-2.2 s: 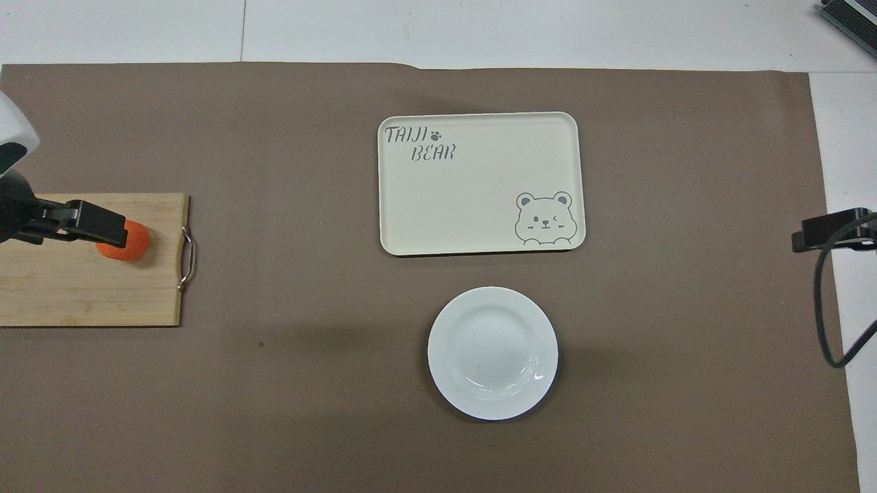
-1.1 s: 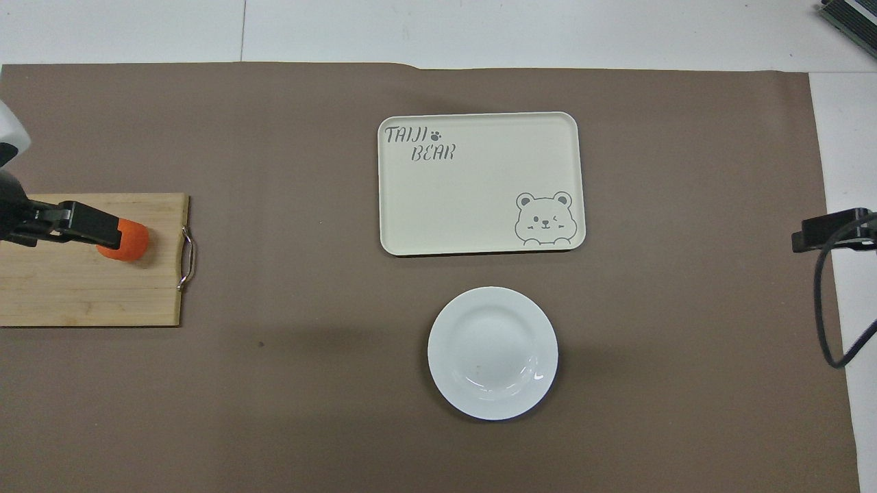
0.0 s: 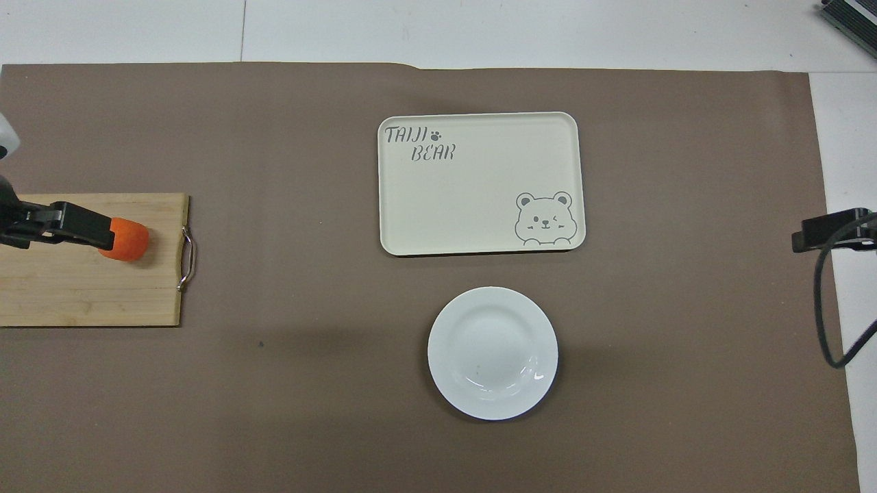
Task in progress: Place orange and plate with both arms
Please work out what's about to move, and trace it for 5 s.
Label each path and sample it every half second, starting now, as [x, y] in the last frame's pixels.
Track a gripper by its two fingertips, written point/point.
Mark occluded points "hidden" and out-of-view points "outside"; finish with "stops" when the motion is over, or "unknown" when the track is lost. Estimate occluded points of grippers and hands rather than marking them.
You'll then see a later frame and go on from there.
robot's left gripper: [103, 240]/[24, 239] [103, 240]/[23, 239] [103, 240]/[24, 239] [100, 243]/[22, 239] [78, 241]/[2, 235] [56, 236]/outside [33, 236]/outside [55, 229]/outside [106, 245]/[52, 236] [134, 244]/[85, 236] [148, 249]/[103, 242]

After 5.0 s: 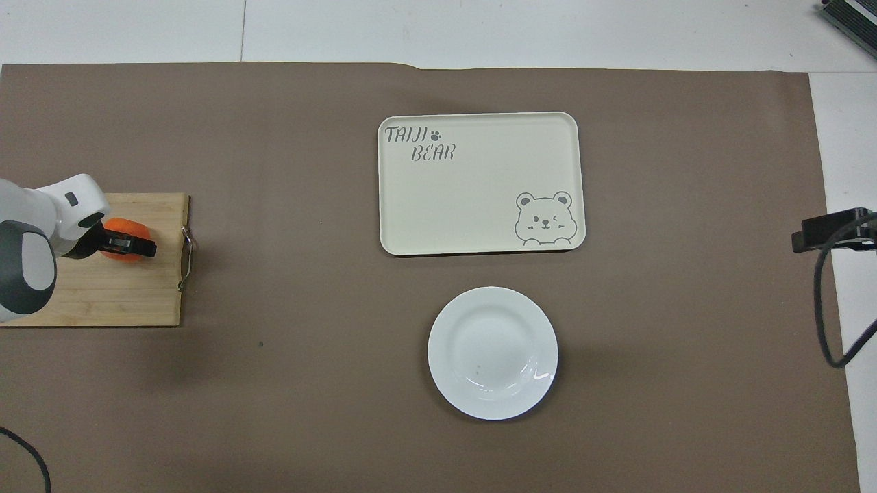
orange: [123, 240] [115, 233] [93, 218] [79, 207] [110, 207] [199, 216] [289, 242] [380, 289] [440, 320] hidden hidden
robot's left gripper: [148, 249]/[105, 242] [138, 241]/[101, 236] [120, 228]/[79, 226] [102, 217]/[56, 217] [141, 216]/[93, 219] [231, 222]/[183, 228] [321, 247]/[273, 257] [409, 286]/[362, 296] [489, 335]/[446, 344] [517, 360]/[477, 367] [525, 352]/[478, 360]

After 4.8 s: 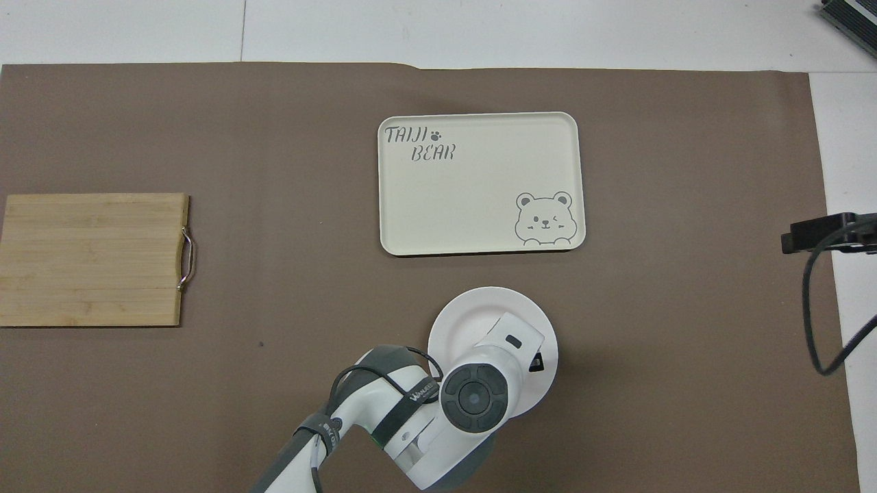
orange: hidden [502, 356] [502, 356] [502, 356] [502, 356] [502, 356] [502, 356] [502, 356] [481, 363] [460, 346] [475, 316]
white plate: [492, 352] [492, 352] [492, 352] [492, 352] [492, 352] [492, 352] [492, 352] [492, 352] [485, 348] [480, 329] [482, 288]
robot's left gripper: [523, 357]/[483, 364] [516, 336]/[467, 347] [449, 293]/[397, 307] [356, 242]/[303, 256] [236, 224]/[178, 226] [147, 230]/[78, 220] [126, 228]/[52, 217] stops
robot's right gripper: [868, 244]/[790, 243] [838, 252]/[767, 251] [751, 274]/[699, 279] [659, 291]/[627, 301] [609, 318]/[586, 328] [566, 337]/[545, 343] [557, 350]/[535, 355] [549, 359]/[534, 362] [537, 357]/[536, 358] [529, 346]/[528, 347] [534, 301]/[534, 301]

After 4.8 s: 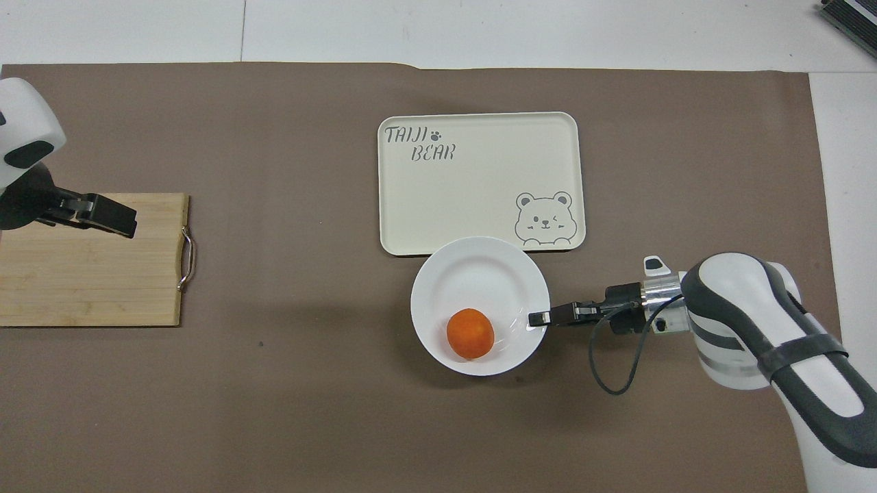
orange: [470, 333] [484, 284] [475, 210] [452, 163] [447, 176] [445, 187] [449, 194] stops
white plate: [480, 305] [488, 254] [484, 186] [477, 165] [476, 170] [473, 178] [475, 185] stops
robot's right gripper: [532, 321]/[531, 321] [540, 272]/[539, 271] [532, 205]/[531, 204] [524, 189]/[523, 188] [523, 191]/[522, 190] [519, 198]/[518, 197] [522, 205]/[518, 201] [554, 214]/[530, 200] [603, 194]/[567, 182] [696, 176]/[643, 169] [780, 184]/[720, 175]

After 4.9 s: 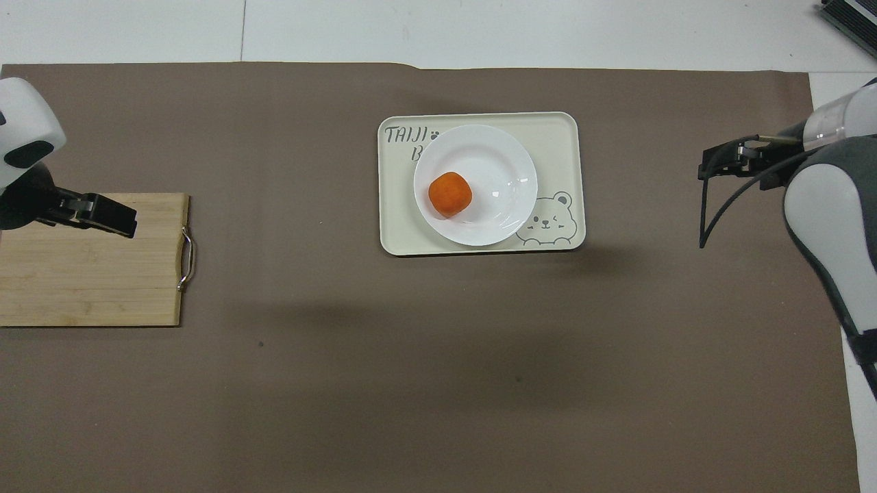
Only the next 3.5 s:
robot's right gripper: [764, 182]/[707, 172] [837, 210]/[766, 201] [872, 241]/[794, 234] [861, 253]/[783, 247] [868, 244]/[787, 242] [869, 243]/[788, 241] [870, 235]/[789, 239] [875, 235]/[794, 239]

